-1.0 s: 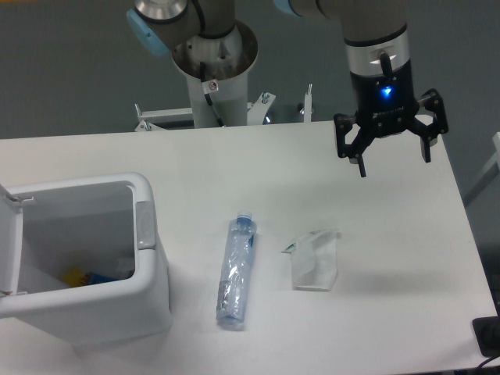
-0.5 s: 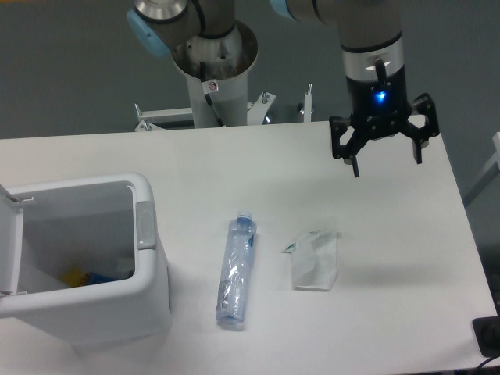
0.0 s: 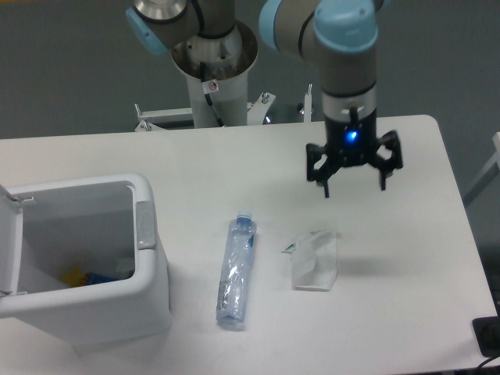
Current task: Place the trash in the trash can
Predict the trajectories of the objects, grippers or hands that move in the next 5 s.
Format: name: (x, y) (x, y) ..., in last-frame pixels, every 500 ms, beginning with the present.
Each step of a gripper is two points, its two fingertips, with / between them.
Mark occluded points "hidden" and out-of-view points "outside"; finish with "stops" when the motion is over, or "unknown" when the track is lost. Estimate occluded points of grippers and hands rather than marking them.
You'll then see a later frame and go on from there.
white plastic wrapper: (314, 259) (314, 259) (314, 259) (316, 261) (345, 277) (299, 277) (98, 245) (97, 254) (96, 263) (95, 273) (95, 273)
gripper: (377, 186)/(326, 192) (340, 235)/(296, 236) (322, 257)/(289, 256) (307, 260)/(307, 260) (331, 270)/(331, 270) (298, 269)/(298, 269) (66, 224)/(66, 224) (45, 224)/(11, 215) (132, 197)/(59, 187) (314, 242)/(261, 249) (279, 286)/(235, 282)

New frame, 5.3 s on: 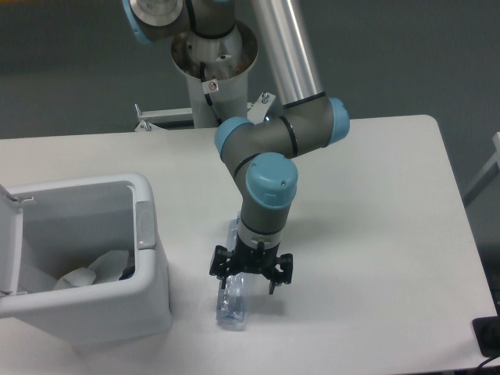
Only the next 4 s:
clear plastic bottle: (237, 271) (237, 271) (237, 271) (238, 268) (281, 288) (215, 271) (82, 262) (61, 261) (72, 262)
gripper: (269, 291)/(225, 286) (255, 294)/(213, 288) (250, 296)/(218, 291) (249, 297)/(220, 293) (303, 314)/(263, 311) (268, 314)/(214, 303) (80, 292)/(27, 269) (49, 289)/outside (174, 262)/(98, 240)

